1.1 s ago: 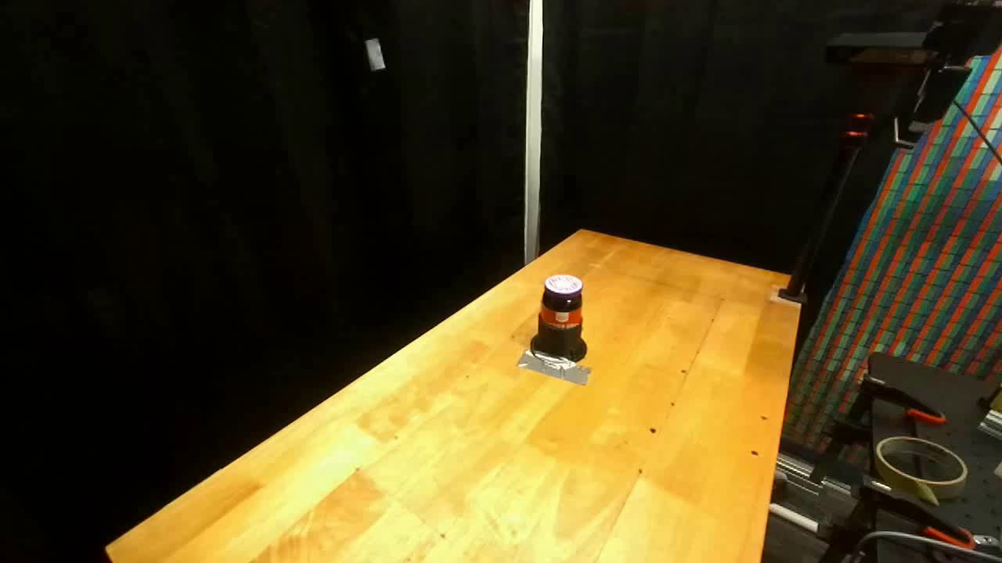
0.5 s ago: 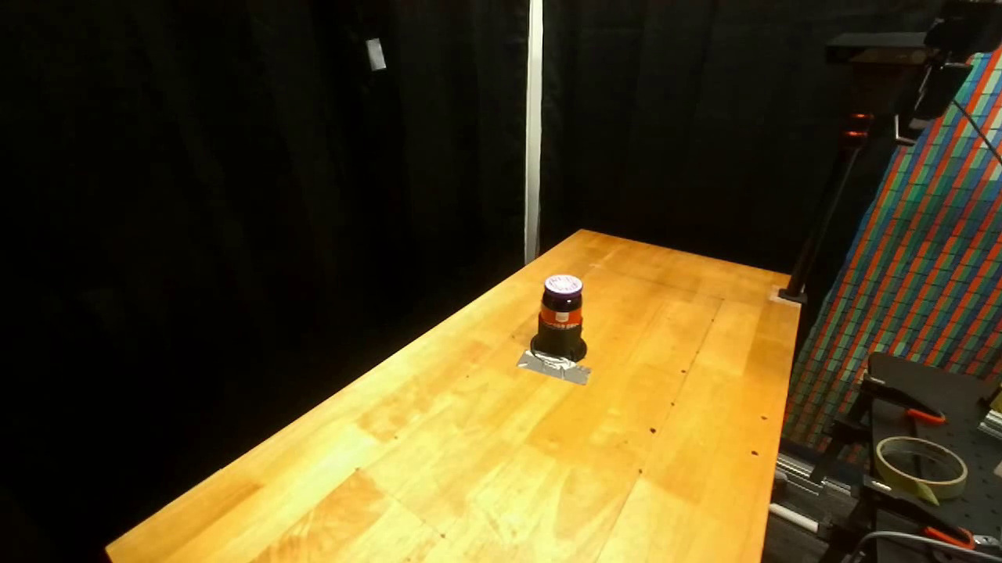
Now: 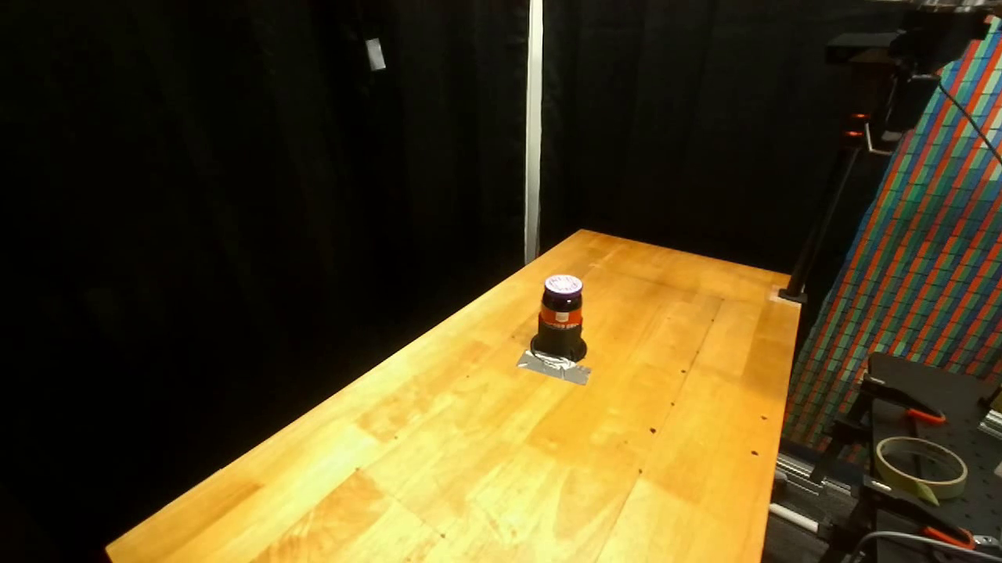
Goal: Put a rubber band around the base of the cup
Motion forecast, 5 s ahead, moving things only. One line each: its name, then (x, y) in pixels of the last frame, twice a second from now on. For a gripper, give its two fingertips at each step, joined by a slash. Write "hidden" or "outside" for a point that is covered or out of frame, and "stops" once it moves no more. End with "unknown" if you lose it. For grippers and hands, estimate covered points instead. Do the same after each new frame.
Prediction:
rubber band: (874, 139) (798, 169) (722, 198) (649, 226) (614, 245) (580, 264) (554, 281) (553, 289) (551, 288) (548, 288) (562, 292)
gripper: (872, 134)/(878, 154) (791, 162)/(798, 183) (722, 200)/(719, 217) (652, 221)/(639, 238) (599, 242)/(583, 260) (570, 259)/(553, 278) (562, 274)/(545, 293) (562, 282)/(544, 301) (556, 279)/(538, 298) (555, 280)/(537, 300) (568, 282)/(551, 300)

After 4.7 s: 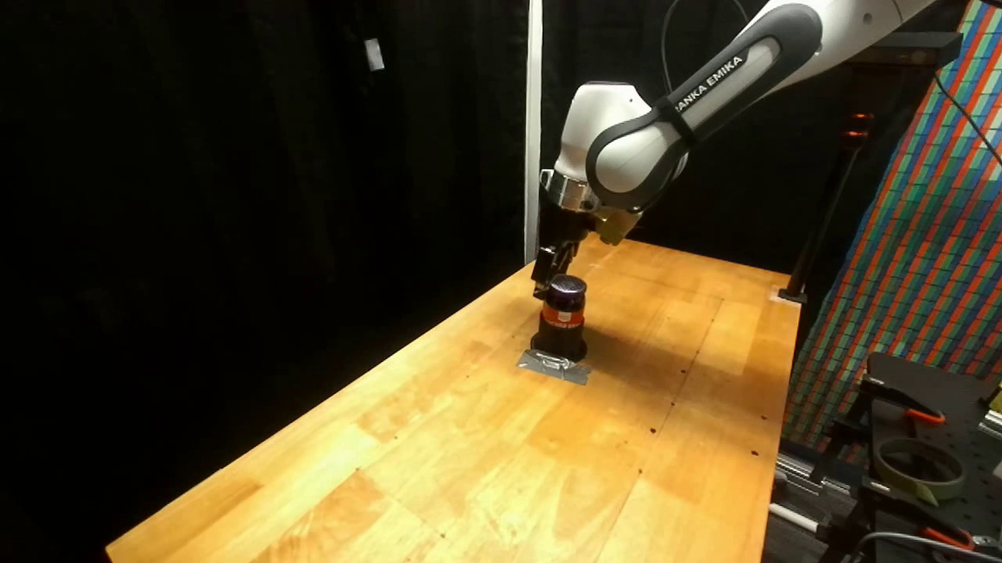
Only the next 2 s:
rubber band: (551, 288) (572, 297) (577, 300) (575, 297) (571, 294)
gripper: (558, 279)/(540, 297) (587, 293)/(575, 312) (605, 301)/(597, 319) (611, 298)/(606, 305) (594, 287)/(592, 288)

